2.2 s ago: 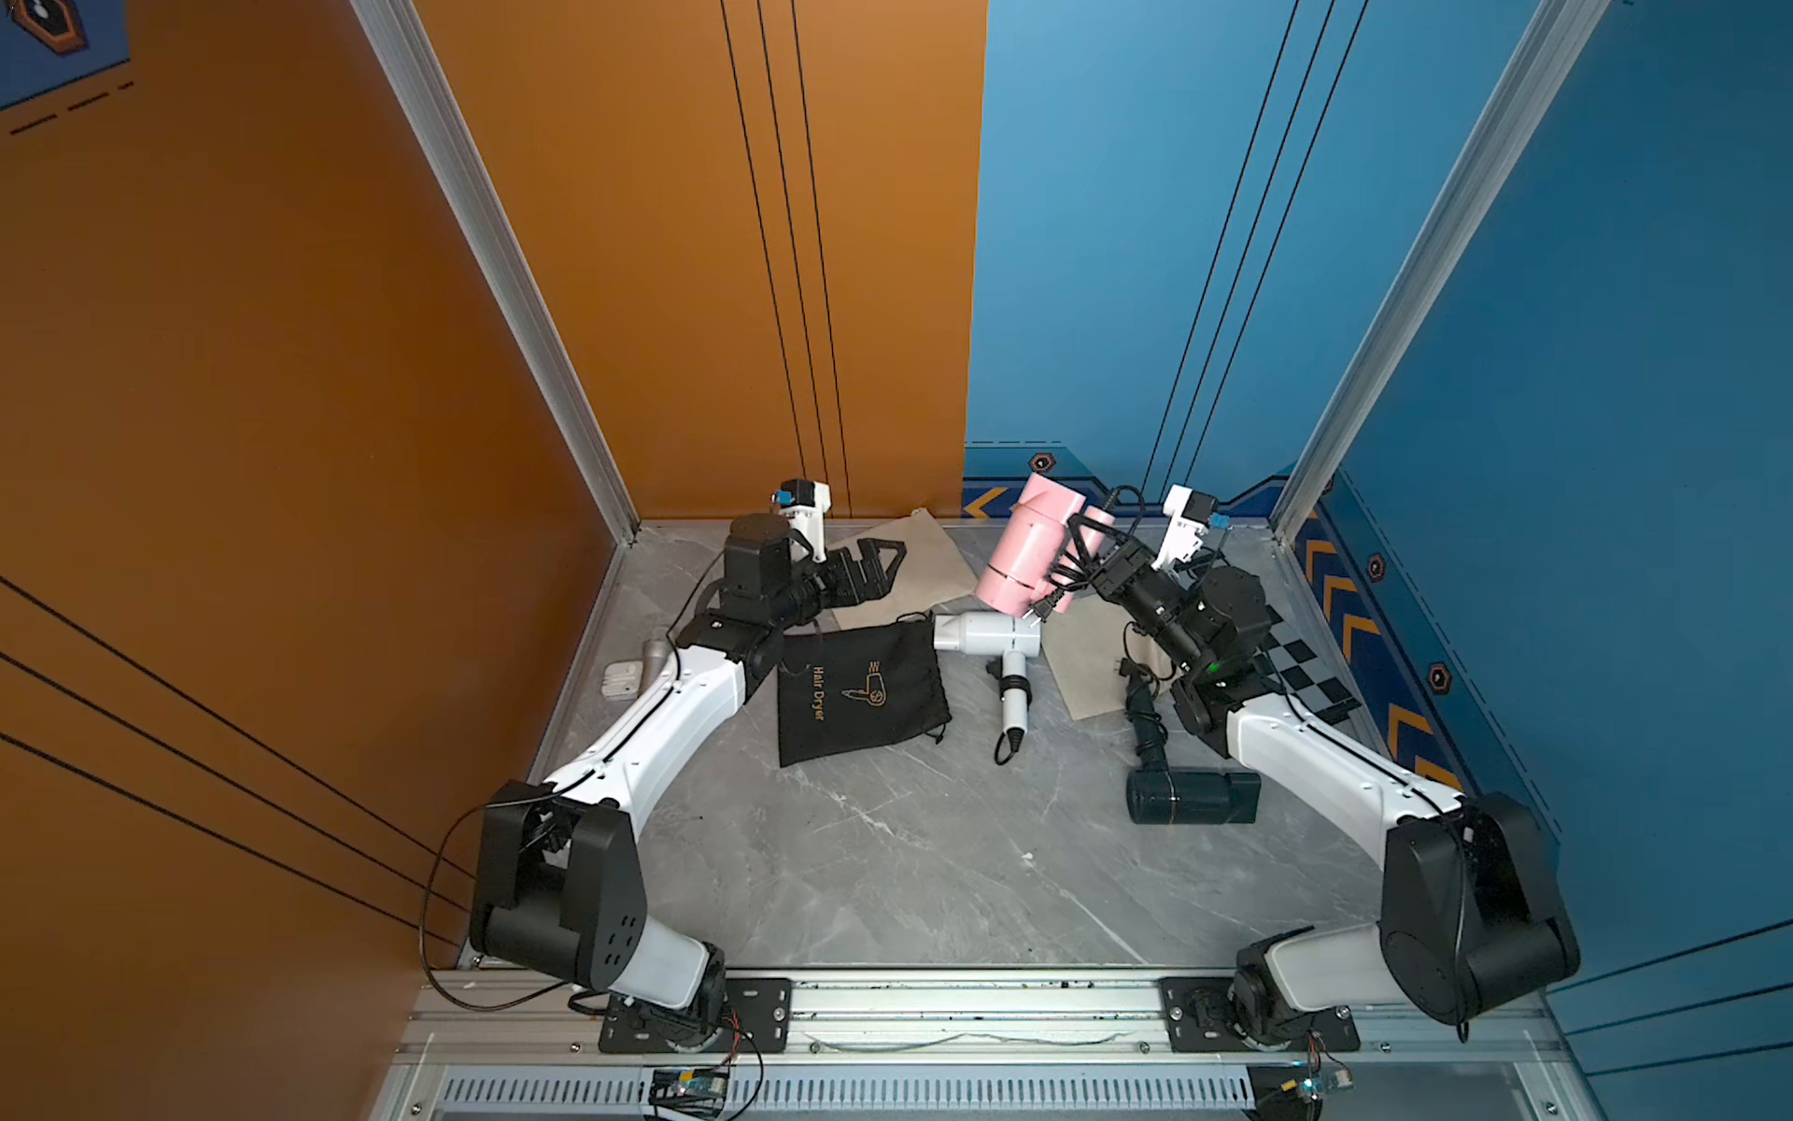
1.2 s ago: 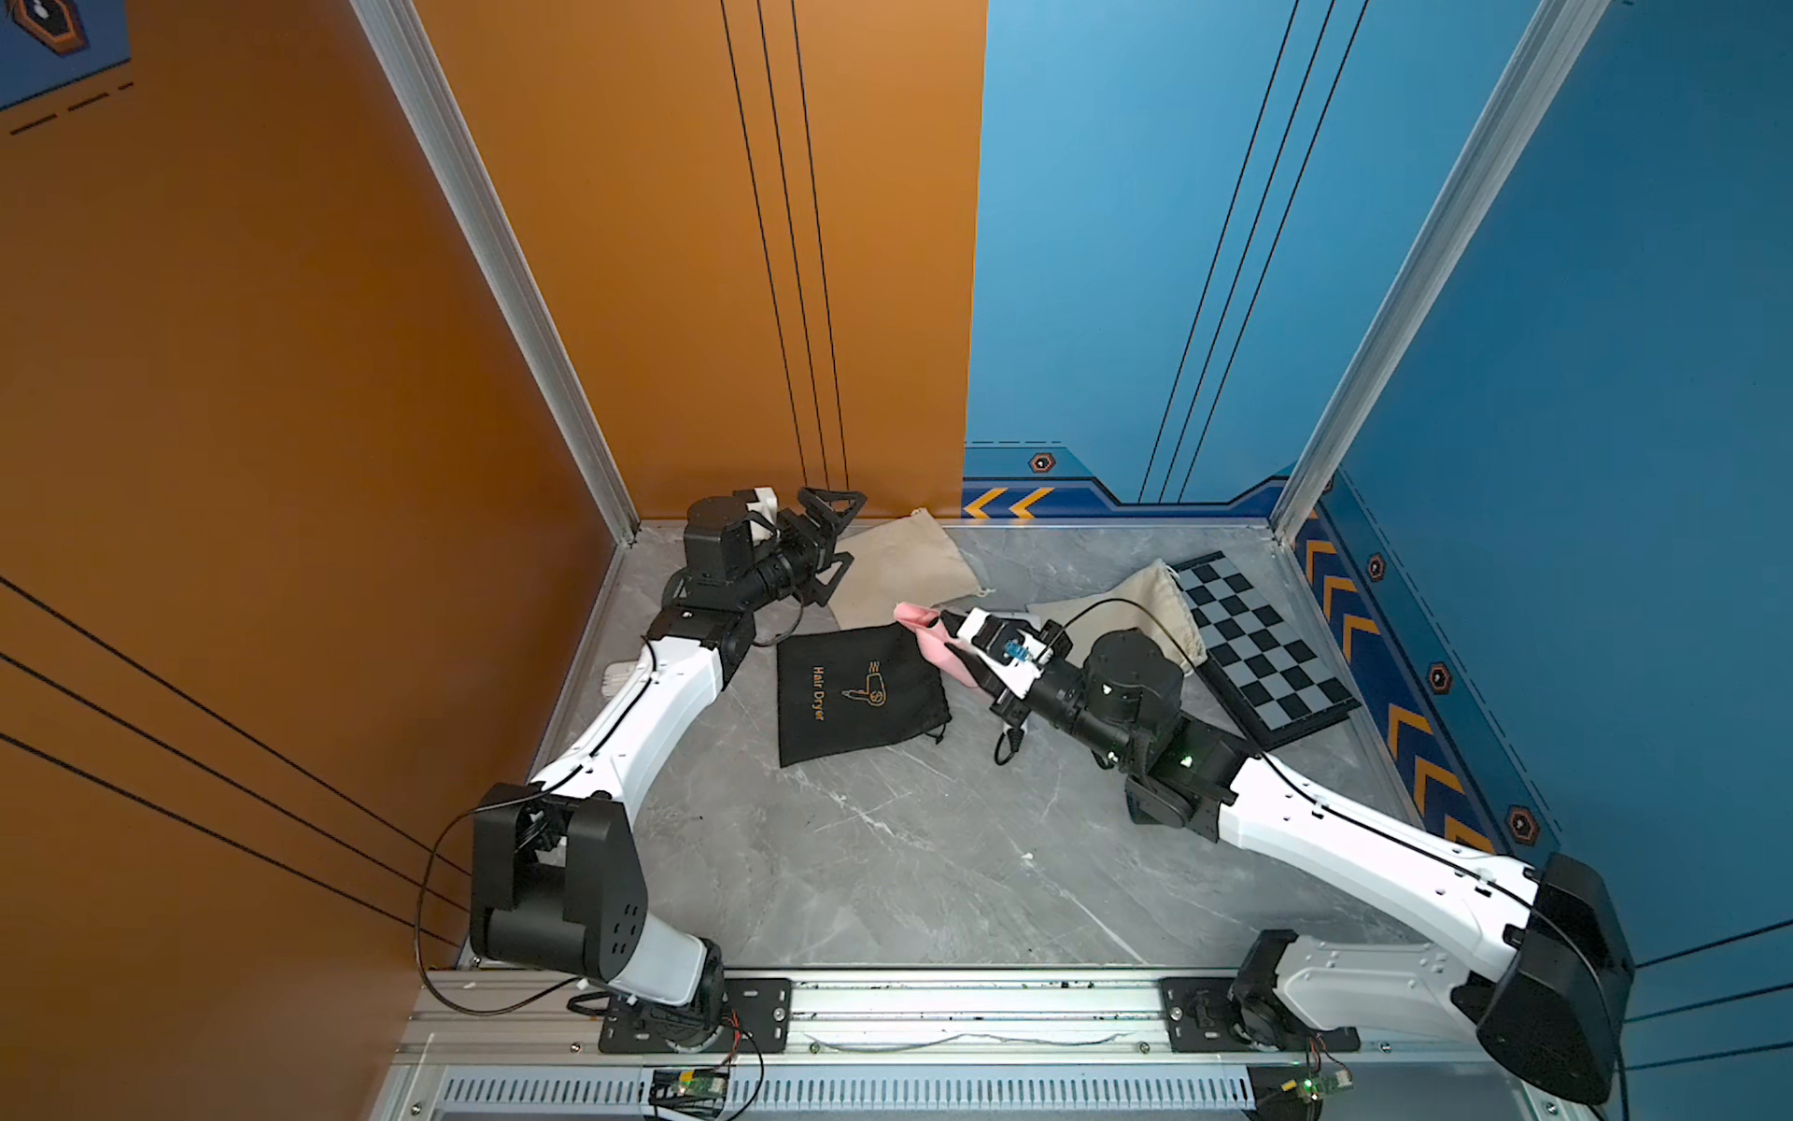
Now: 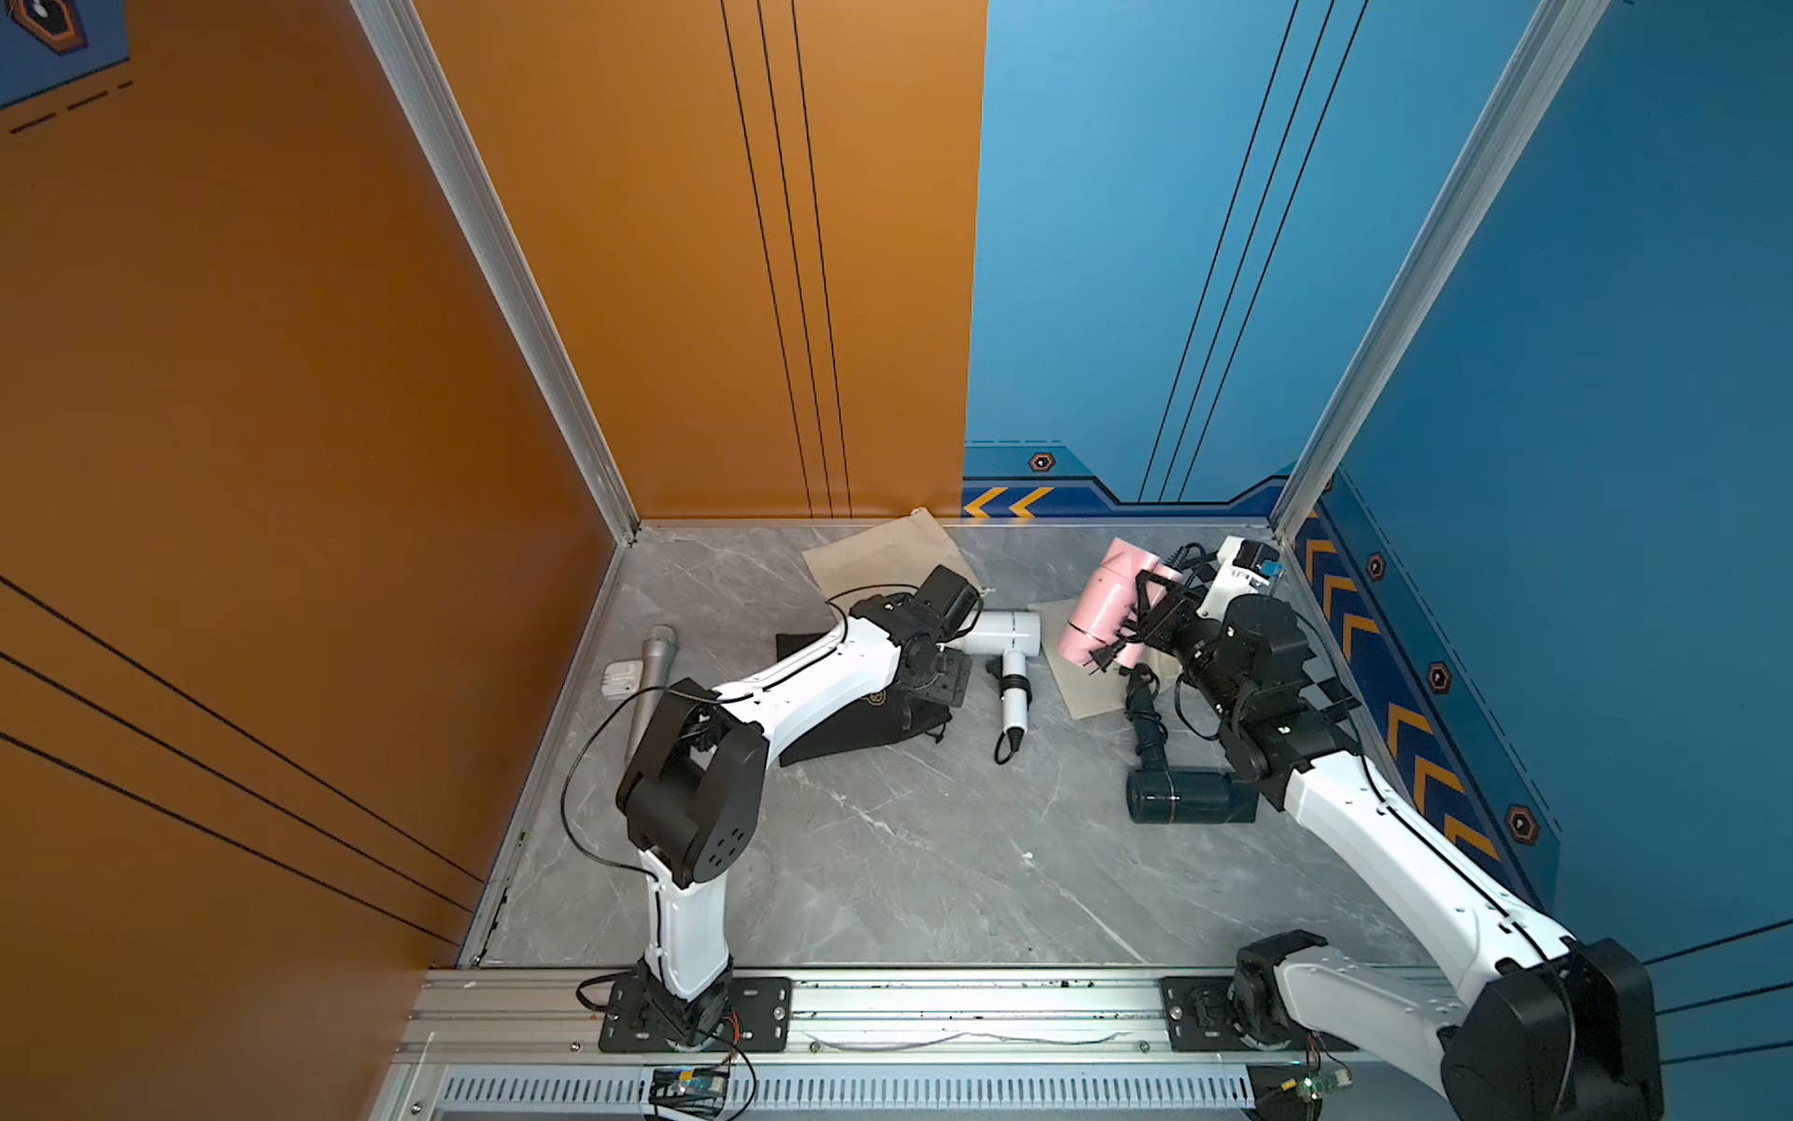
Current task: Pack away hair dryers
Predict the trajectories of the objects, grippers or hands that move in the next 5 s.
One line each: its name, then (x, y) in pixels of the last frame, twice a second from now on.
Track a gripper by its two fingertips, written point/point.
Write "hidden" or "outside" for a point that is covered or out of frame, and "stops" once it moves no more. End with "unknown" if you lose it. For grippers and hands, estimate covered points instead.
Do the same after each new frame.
pink hair dryer: (1115, 608) (1104, 625) (1098, 619) (1089, 622) (1041, 636) (992, 649) (979, 645) (966, 641) (958, 641) stops
black drawstring bag: (860, 689) (860, 689) (860, 689) (860, 689) (852, 695) (844, 702) (848, 710) (852, 718) (856, 729) stops
robot's left gripper: (897, 673)/(952, 685) (906, 650)/(948, 660) (908, 654)/(941, 662) (918, 656)/(920, 656) (890, 651)/(893, 651) (889, 656)/(892, 656) (894, 657)/(897, 657) (913, 661)/(915, 662) (918, 669)/(920, 669) (931, 687)/(933, 688) (910, 670)/(912, 671)
robot's right gripper: (1142, 576)/(1160, 584) (1139, 598)/(1153, 610) (1137, 591)/(1150, 603) (1127, 594)/(1140, 605) (1096, 599)/(1110, 609) (1015, 625)/(1031, 632) (992, 621)/(1004, 629) (977, 615)/(989, 623) (984, 607)/(994, 616) (987, 612)/(995, 623) (965, 627)/(975, 635)

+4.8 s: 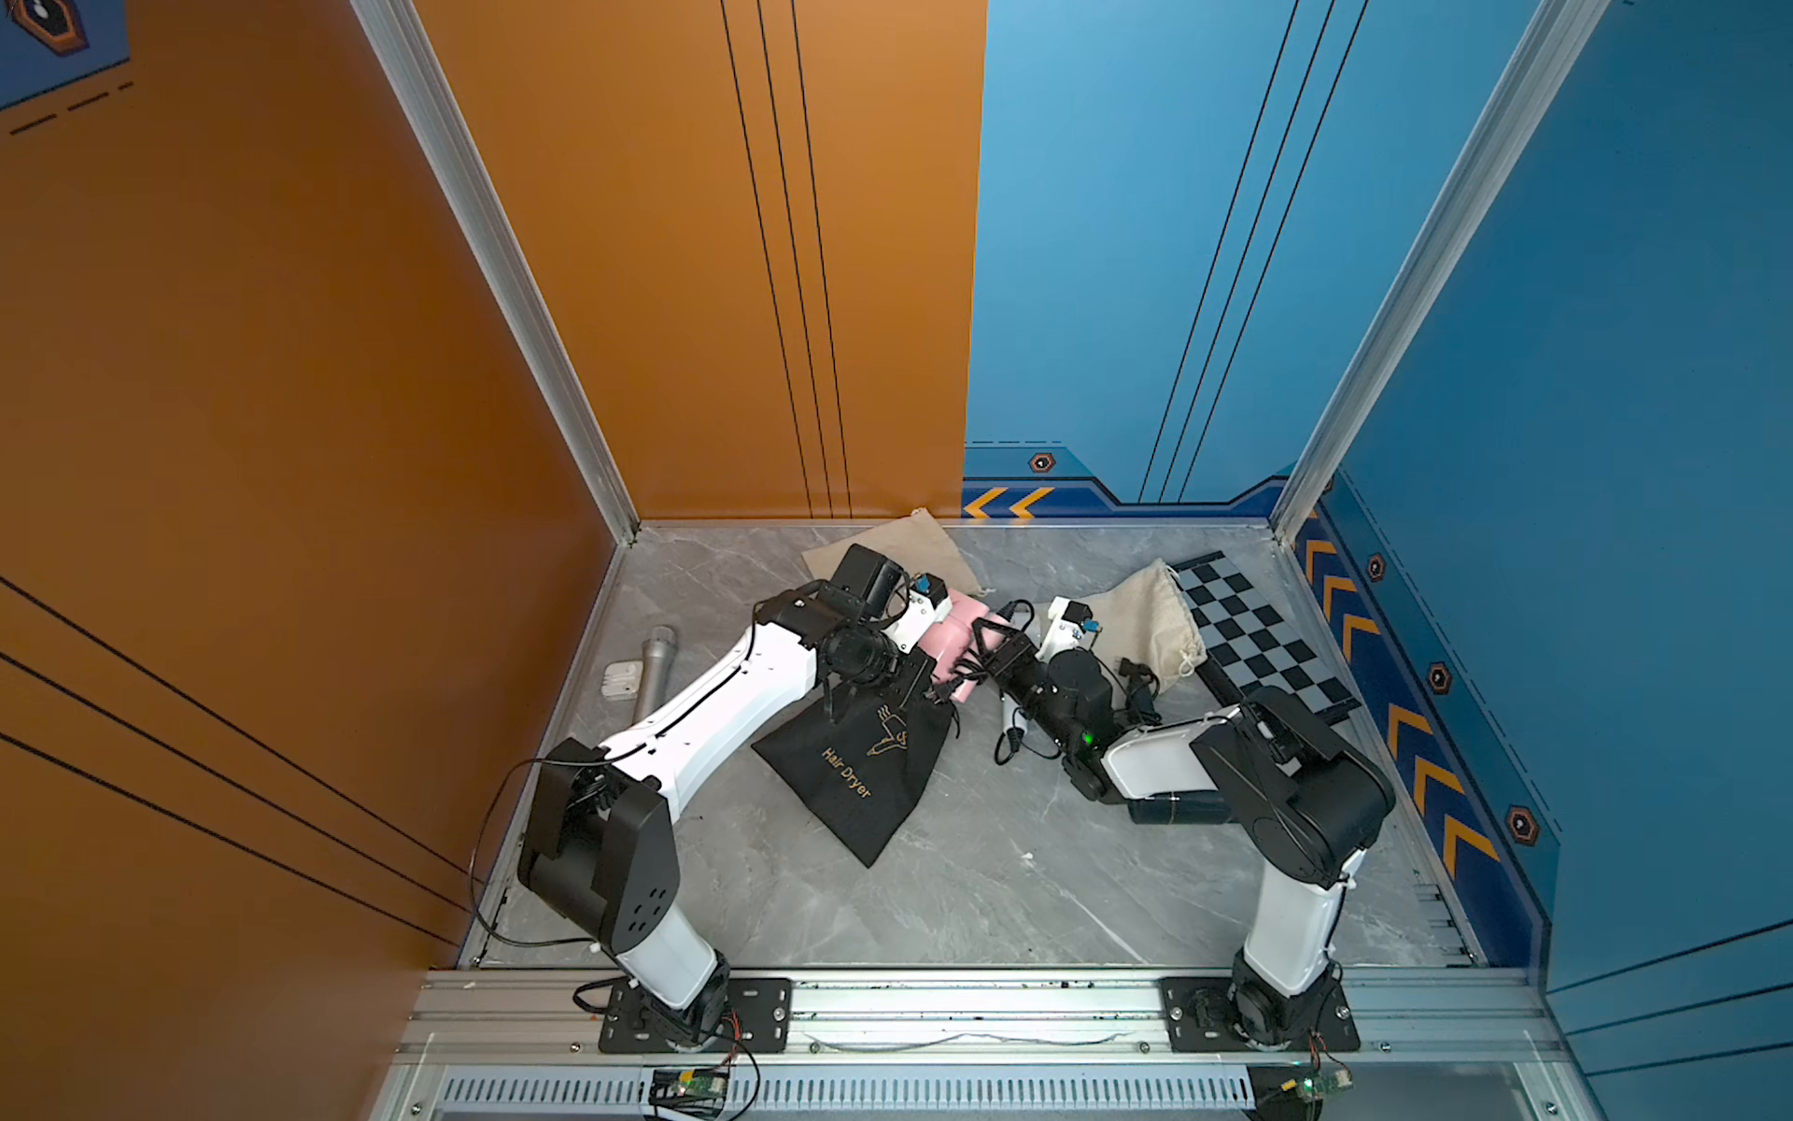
pink hair dryer: (955, 647) (942, 666) (945, 677) (957, 667) (947, 662) (921, 669) (892, 688) stops
black drawstring bag: (860, 754) (852, 717) (860, 702) (871, 705) (867, 699) (850, 690) (830, 707) (824, 732) (813, 719) stops
robot's left gripper: (926, 684)/(927, 685) (898, 657)/(900, 658) (926, 666)/(927, 666) (936, 683)/(938, 684) (936, 650)/(938, 650) (915, 639)/(917, 639) (903, 655)/(905, 656) (889, 694)/(892, 694) (879, 651)/(881, 650) (867, 667)/(869, 667) (861, 672)/(863, 672)
robot's right gripper: (977, 623)/(985, 632) (954, 654)/(965, 660) (962, 657)/(973, 665) (975, 653)/(985, 662) (966, 643)/(976, 652) (933, 664)/(942, 673) (898, 676)/(906, 686) (905, 677)/(912, 687) (888, 681)/(898, 693) (873, 692)/(894, 717) (886, 704)/(910, 739)

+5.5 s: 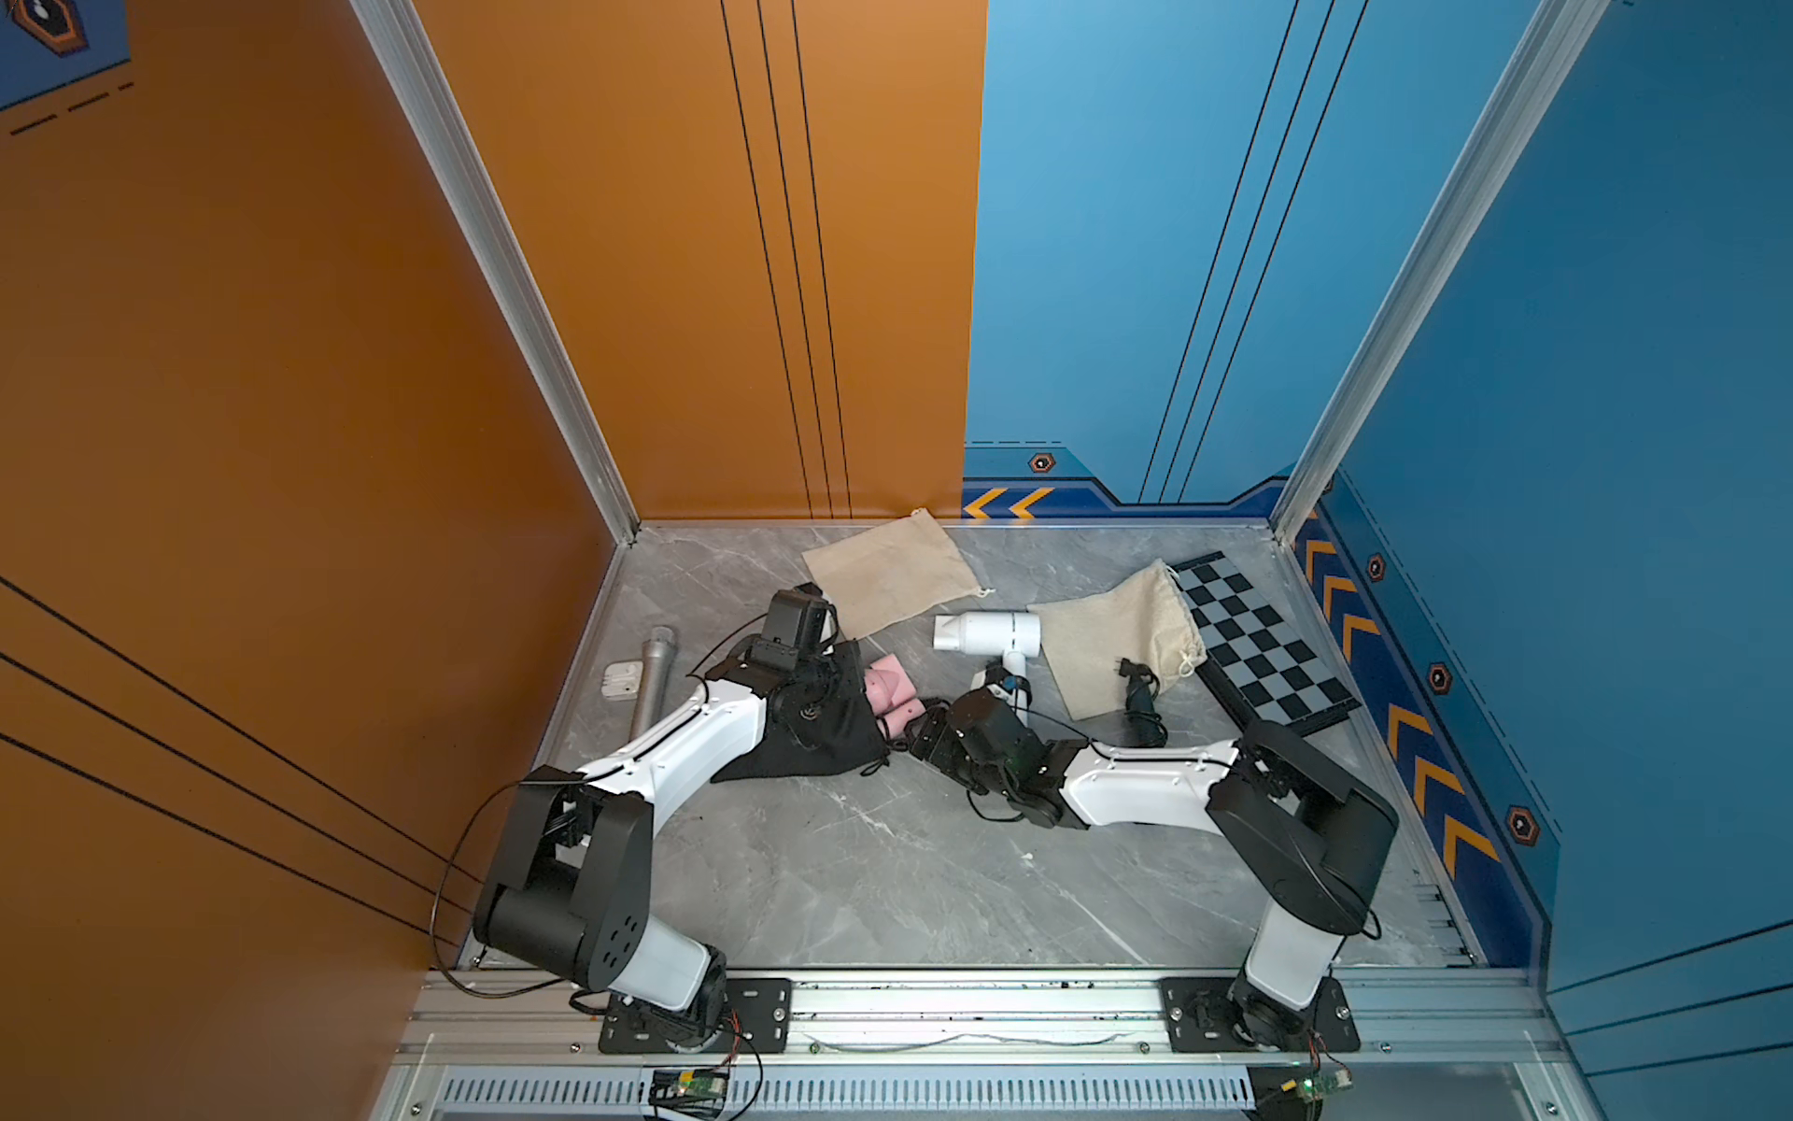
pink hair dryer: (885, 698) (885, 698) (884, 698) (880, 698) (869, 703) (843, 706) (843, 692) stops
black drawstring bag: (807, 723) (807, 723) (807, 722) (807, 720) (801, 712) (796, 703) stops
robot's left gripper: (855, 670)/(857, 670) (859, 680)/(862, 679) (859, 678)/(861, 678) (859, 677)/(861, 676) (860, 674)/(862, 674) (859, 676)/(861, 675) (844, 656)/(846, 656) (825, 648)/(827, 648) (820, 660)/(823, 659) (826, 661)/(828, 661) (837, 660)/(840, 660)
robot's right gripper: (908, 727)/(945, 751) (910, 673)/(948, 674) (901, 688)/(935, 686) (885, 695)/(914, 694) (886, 706)/(900, 710) (856, 721)/(865, 727) (869, 703)/(873, 708) (874, 692)/(875, 696) (881, 694)/(882, 695) (865, 727)/(875, 742) (852, 731)/(864, 747)

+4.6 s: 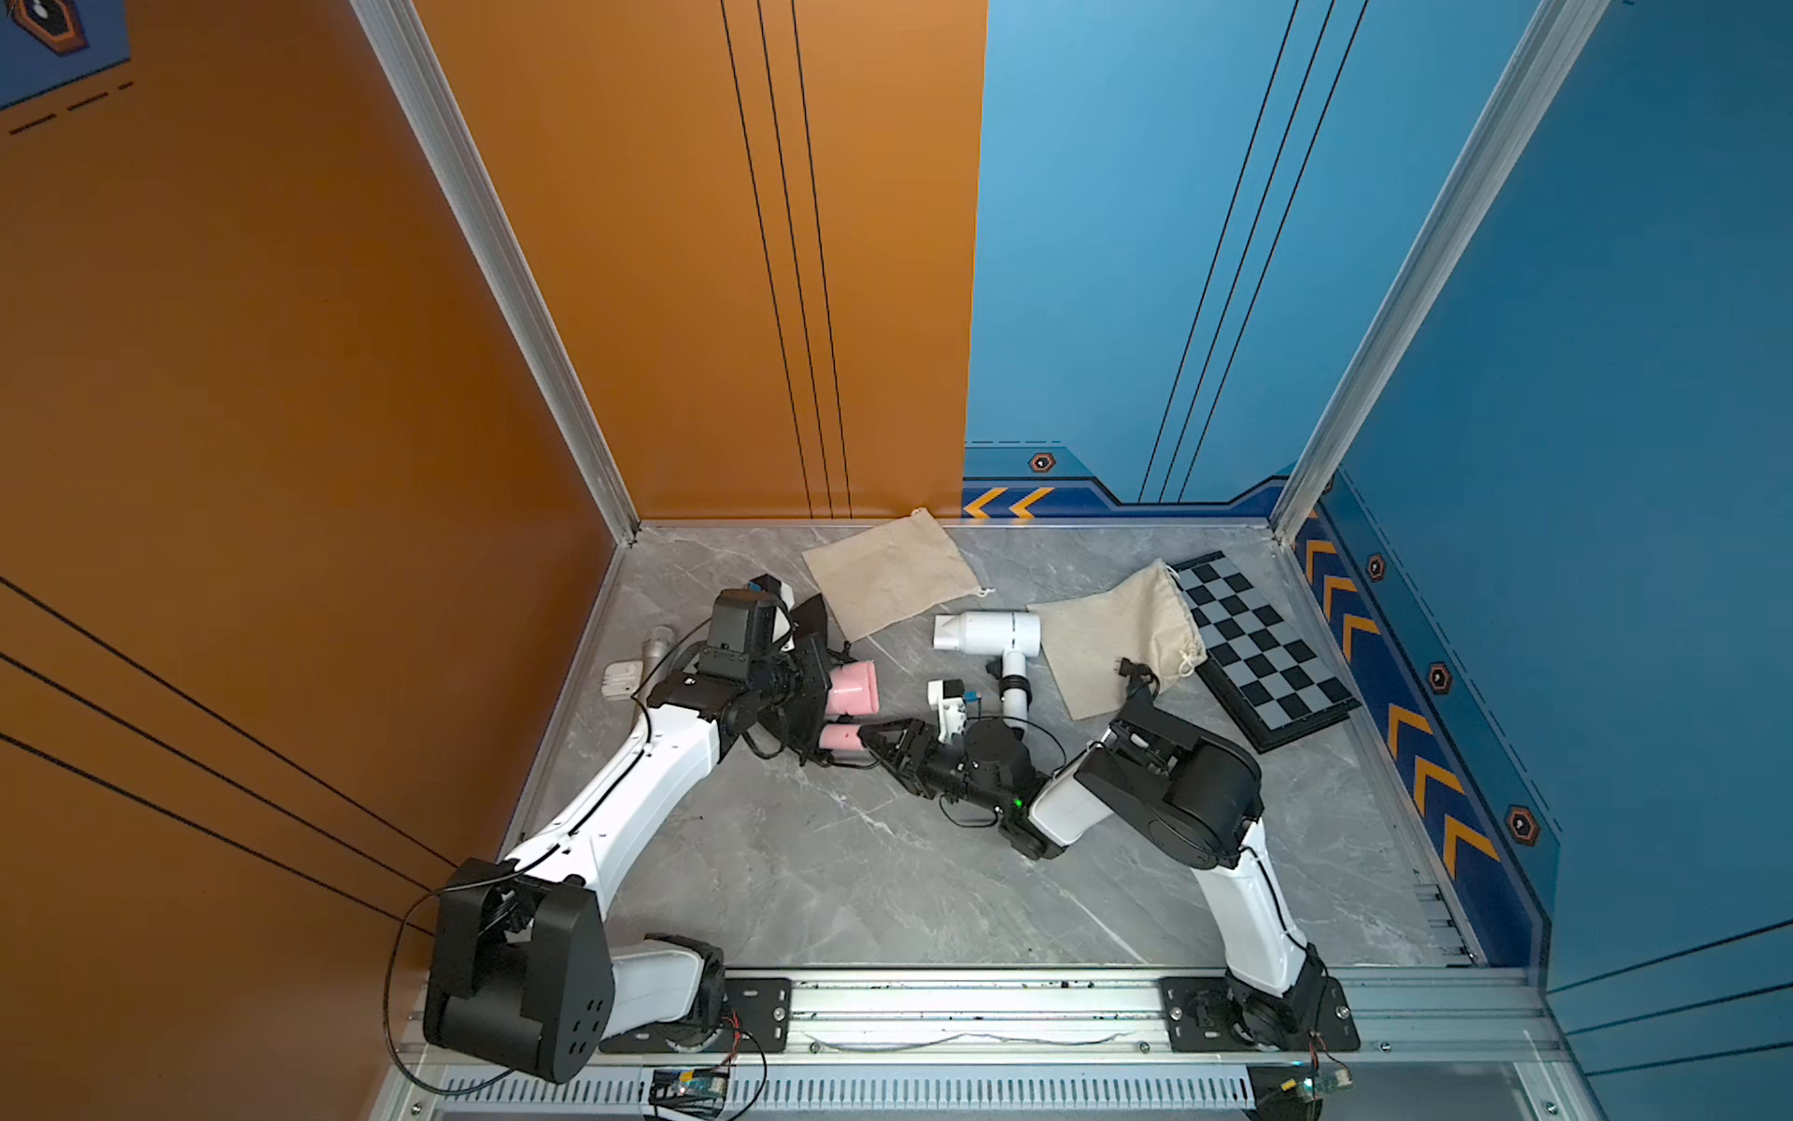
pink hair dryer: (838, 701) (849, 689) (852, 687) (852, 687) (852, 689) (841, 687) (861, 652) (874, 648) (883, 652) (873, 676) (859, 692)
black drawstring bag: (782, 689) (796, 699) (801, 701) (801, 701) (801, 701) (798, 701) (810, 673) (826, 677) (843, 690) stops
robot's left gripper: (826, 661)/(828, 661) (838, 660)/(840, 659) (838, 667)/(840, 667) (841, 668)/(843, 668) (843, 668)/(845, 667) (844, 662)/(846, 661) (836, 635)/(838, 635) (845, 644)/(847, 644) (888, 668)/(890, 667) (886, 637)/(888, 637) (885, 632)/(886, 631)
robot's right gripper: (861, 733)/(872, 749) (855, 733)/(869, 749) (879, 707)/(908, 716) (887, 718)/(918, 728) (867, 690)/(887, 700) (861, 689)/(869, 696) (893, 653)/(897, 663) (912, 657)/(917, 668) (917, 652)/(922, 662) (902, 666)/(908, 675) (878, 679)/(885, 689)

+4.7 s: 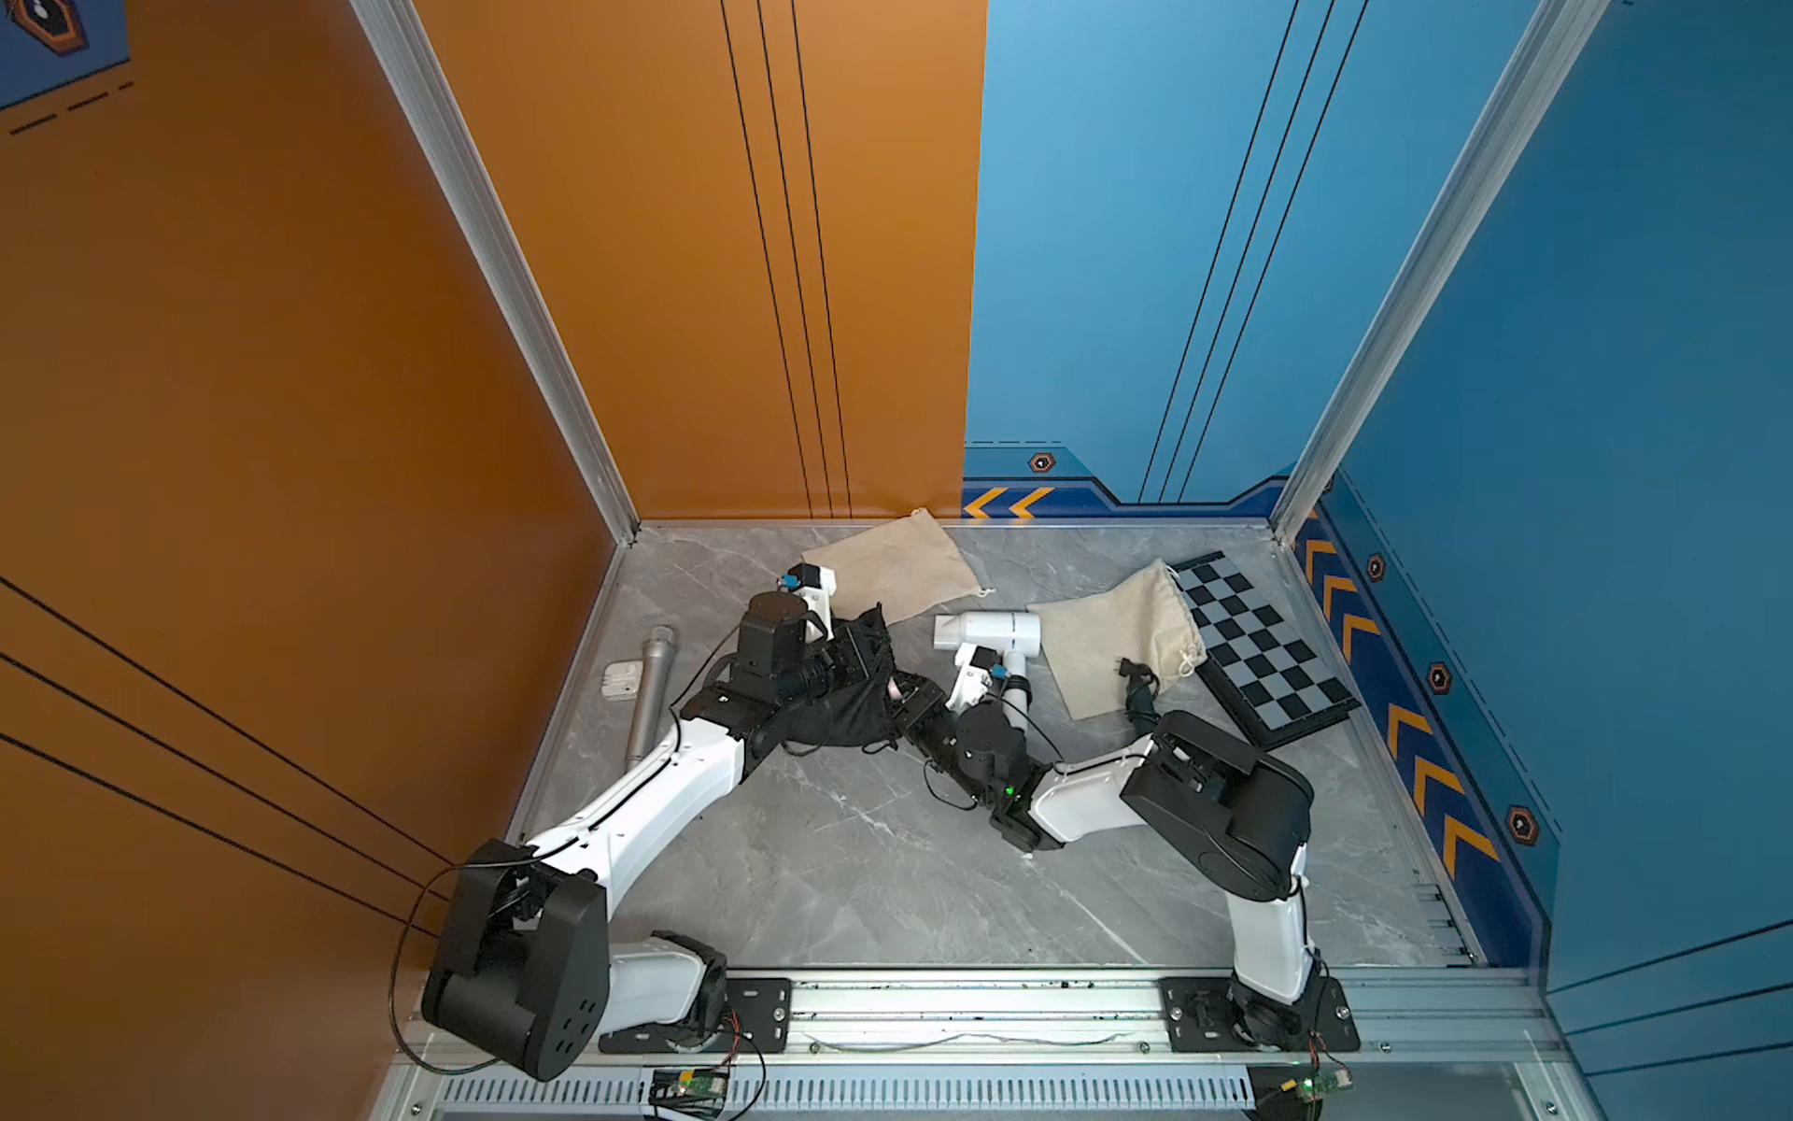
pink hair dryer: (866, 689) (853, 694) (849, 694) (849, 687) (854, 690) (861, 698) (863, 698) (864, 688) (865, 678) (864, 674) (897, 663)
black drawstring bag: (838, 689) (838, 692) (829, 695) (822, 695) (824, 697) (830, 701) (834, 701) (845, 691) (857, 681) (867, 675) (898, 658)
robot's left gripper: (888, 638)/(889, 637) (878, 639)/(880, 638) (849, 656)/(851, 655) (832, 654)/(834, 653) (841, 656)/(842, 655) (848, 662)/(849, 661) (848, 663)/(850, 663) (849, 661)/(851, 660) (819, 639)/(821, 637) (803, 629)/(819, 619) (770, 651)/(806, 634)
robot's right gripper: (880, 671)/(887, 680) (867, 679)/(874, 690) (870, 675)/(888, 705) (884, 698)/(918, 715) (886, 703)/(924, 686) (872, 680)/(901, 659) (856, 655)/(879, 638) (859, 641)/(864, 636) (868, 630)/(869, 629) (879, 622)/(881, 621) (912, 588)/(913, 587)

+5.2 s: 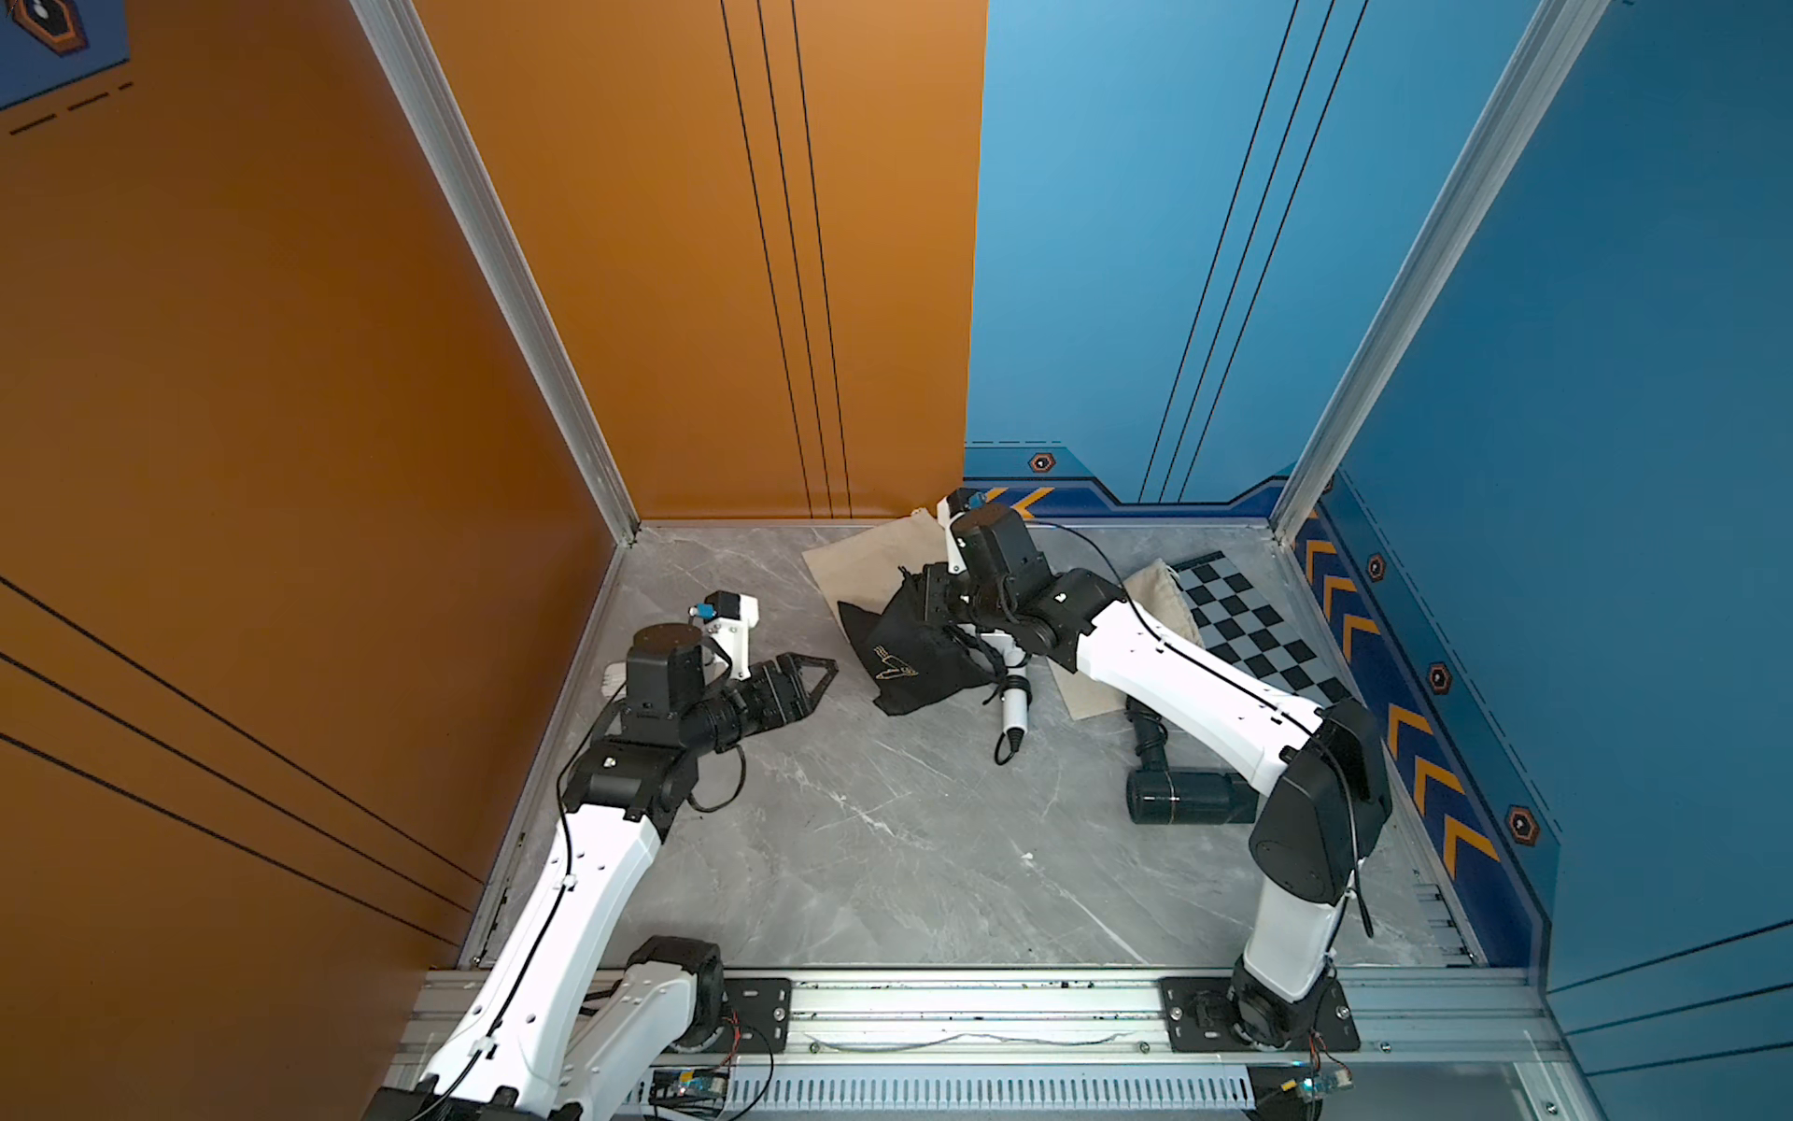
pink hair dryer: (913, 656) (908, 642) (909, 640) (911, 639) (914, 640) (916, 642) (916, 642) (892, 656) (875, 668) stops
black drawstring bag: (913, 647) (905, 628) (910, 628) (914, 628) (915, 629) (916, 631) (916, 631) (892, 643) (875, 655) (869, 667) (868, 682)
robot's left gripper: (800, 679)/(835, 667) (822, 706)/(859, 700) (812, 717)/(839, 696) (804, 721)/(813, 684) (828, 713)/(824, 678) (843, 701)/(833, 670) (836, 665)/(830, 653) (820, 646)/(819, 645) (733, 578)/(733, 576) (747, 618)/(747, 616) (761, 643)/(761, 642)
robot's right gripper: (918, 585)/(919, 585) (914, 559)/(915, 559) (906, 556)/(907, 556) (915, 554)/(917, 554) (913, 555)/(914, 555) (911, 556)/(913, 556) (915, 556)/(916, 556) (934, 561)/(935, 561) (946, 578)/(947, 578) (935, 635)/(937, 636) (912, 670)/(944, 676)

